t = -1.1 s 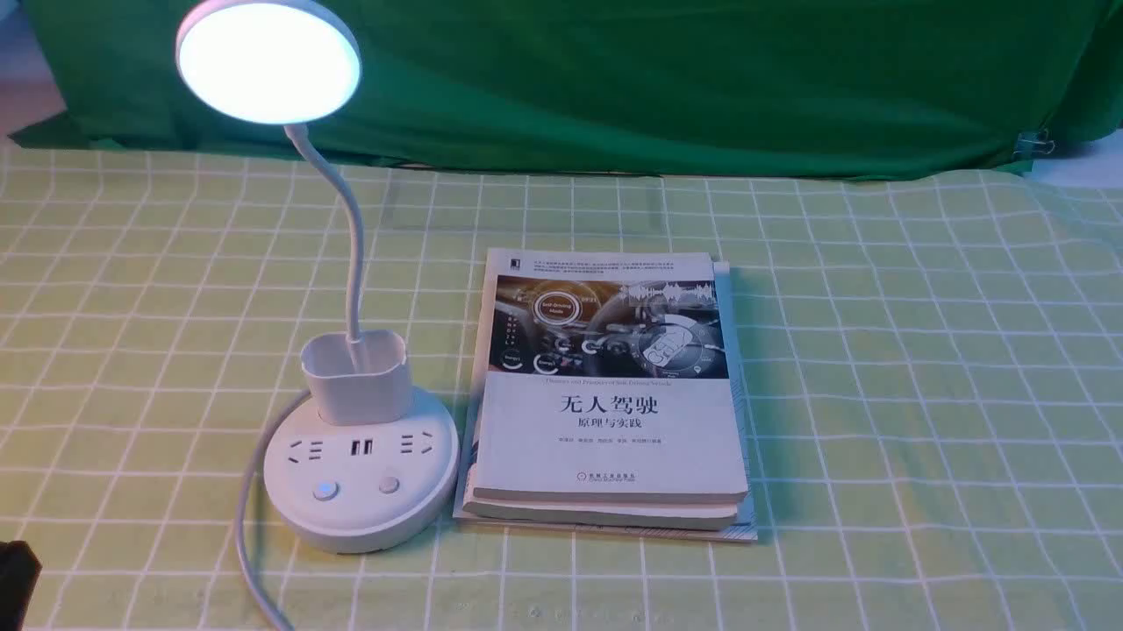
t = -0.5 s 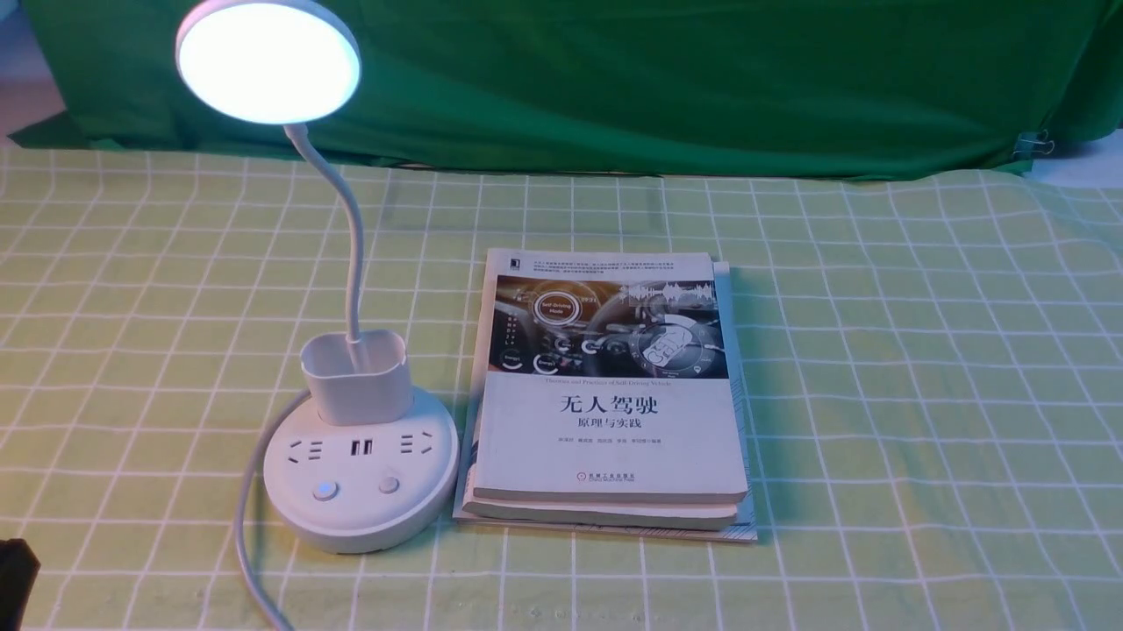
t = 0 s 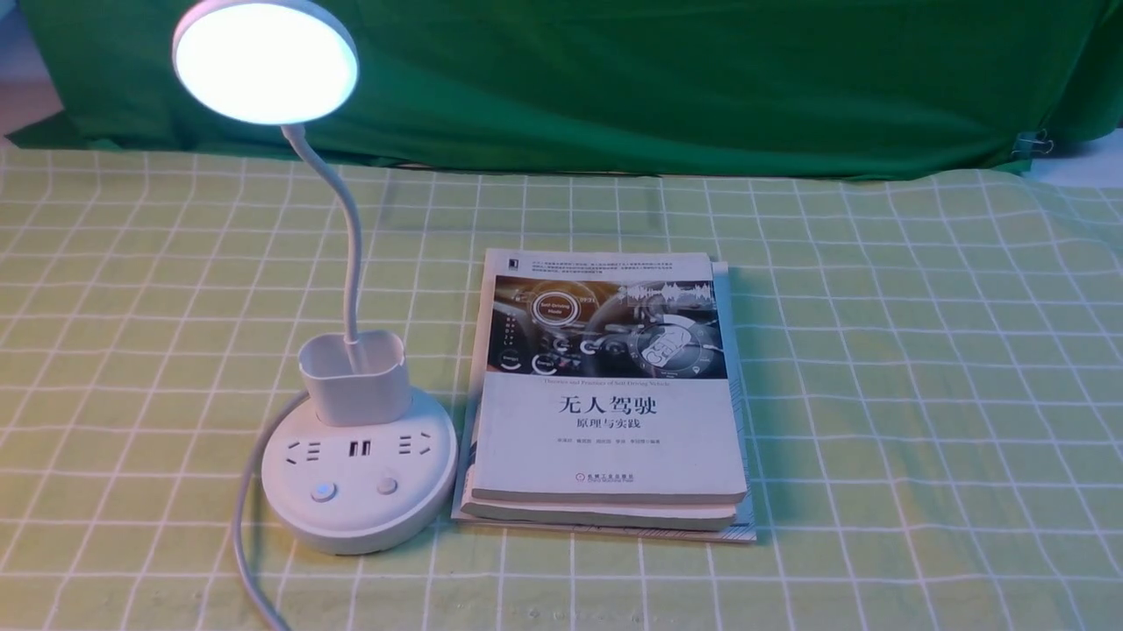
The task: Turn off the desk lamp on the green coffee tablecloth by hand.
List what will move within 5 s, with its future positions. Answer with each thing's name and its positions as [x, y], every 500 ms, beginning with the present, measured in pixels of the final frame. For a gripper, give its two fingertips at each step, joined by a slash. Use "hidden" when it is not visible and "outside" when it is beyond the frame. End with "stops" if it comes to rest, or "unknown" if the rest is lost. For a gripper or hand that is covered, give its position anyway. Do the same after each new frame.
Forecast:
robot's left gripper: outside [88, 503]/[89, 503] [358, 512]/[358, 512] [400, 474]/[401, 474] [403, 481]/[403, 481] [398, 479]/[398, 479] [396, 477]/[396, 477] [363, 468]/[364, 468] [252, 449]/[252, 449] [214, 451]/[214, 451] outside

